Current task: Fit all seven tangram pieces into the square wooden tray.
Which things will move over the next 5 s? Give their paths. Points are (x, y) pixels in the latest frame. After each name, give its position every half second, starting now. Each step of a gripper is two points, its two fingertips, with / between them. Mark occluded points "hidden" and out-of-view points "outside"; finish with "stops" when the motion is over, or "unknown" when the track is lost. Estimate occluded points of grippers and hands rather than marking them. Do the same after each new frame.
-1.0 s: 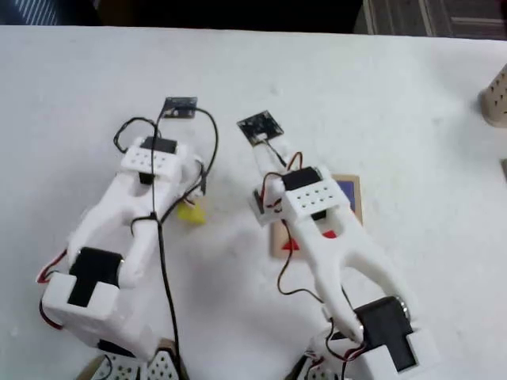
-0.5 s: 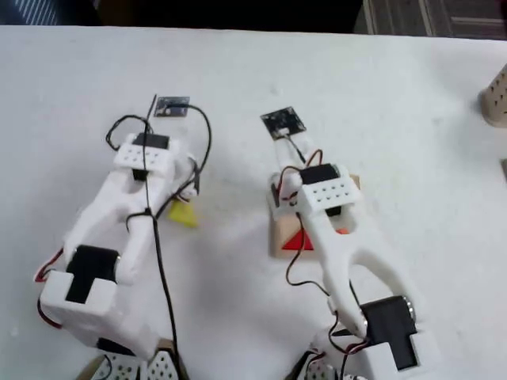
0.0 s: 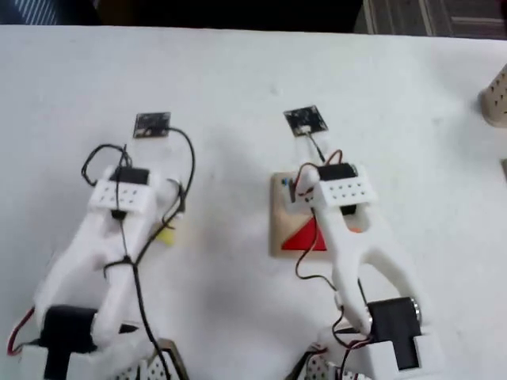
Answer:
large yellow triangle piece: (161, 224) (169, 201) (233, 172) (283, 187) (289, 208) (289, 211) (289, 211) (289, 211) (290, 211) stops
left gripper: (171, 222)/(154, 218) (178, 201)/(160, 201) (240, 173)/(222, 171) (287, 189)/(271, 181) (280, 198)/(262, 189) (259, 183)/(238, 172) (257, 199)/(239, 191) (245, 194)/(229, 187) (230, 181)/(215, 174) (214, 175)/(198, 169) (196, 169)/(181, 165)
right gripper: (299, 205)/(313, 202) (328, 206)/(342, 205) (344, 208)/(357, 208) (346, 209)/(360, 209) (346, 209)/(360, 209) (346, 210)/(360, 210) (346, 210)/(359, 210) (339, 210)/(353, 209) (332, 210)/(345, 209) (319, 213)/(332, 211) (305, 217)/(318, 213)

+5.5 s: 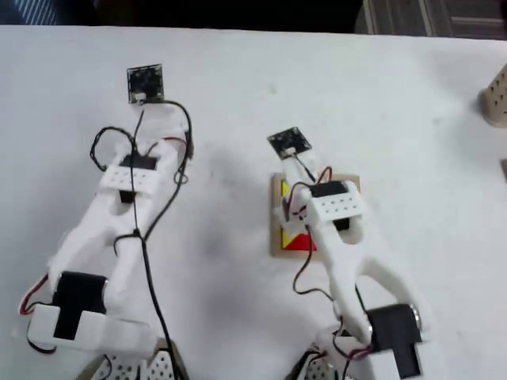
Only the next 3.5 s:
left gripper: (179, 164)/(163, 161) (172, 174)/(156, 173) (131, 220)/(116, 222) (128, 256)/(113, 258) (136, 270)/(120, 272) stops
right gripper: (291, 221)/(304, 215) (317, 224)/(331, 219) (327, 238)/(342, 235) (319, 253)/(333, 250) (324, 267)/(339, 264) (332, 269)/(346, 266) (334, 270)/(348, 267) (334, 273)/(349, 271)

